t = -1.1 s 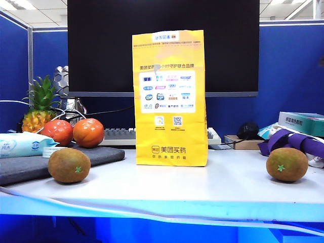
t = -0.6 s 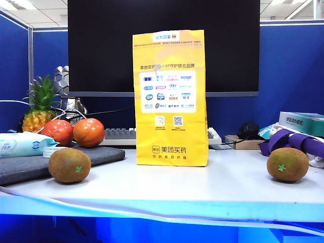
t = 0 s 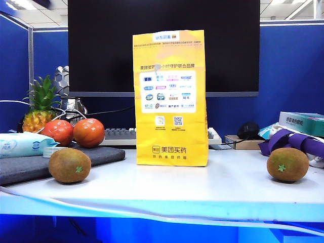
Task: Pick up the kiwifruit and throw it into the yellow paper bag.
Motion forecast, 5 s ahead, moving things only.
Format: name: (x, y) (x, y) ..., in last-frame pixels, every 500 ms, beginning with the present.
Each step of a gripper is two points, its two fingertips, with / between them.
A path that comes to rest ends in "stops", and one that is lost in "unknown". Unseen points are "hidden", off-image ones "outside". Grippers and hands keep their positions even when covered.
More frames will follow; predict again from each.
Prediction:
brown kiwifruit: (288, 165) (288, 165) (288, 165) (289, 165) (287, 155) (264, 106) (223, 29) (196, 9) (183, 19) hidden hidden
robot's left gripper: (20, 16)/(53, 9) (99, 8)/outside outside outside outside (89, 16)/outside outside outside outside outside outside
robot's right gripper: outside (283, 108)/outside (275, 139)/(313, 139) (281, 151)/(320, 154) (286, 166)/(312, 167) (264, 120)/(284, 122) (228, 8)/(244, 19) outside/(202, 9) outside/(200, 6) outside outside

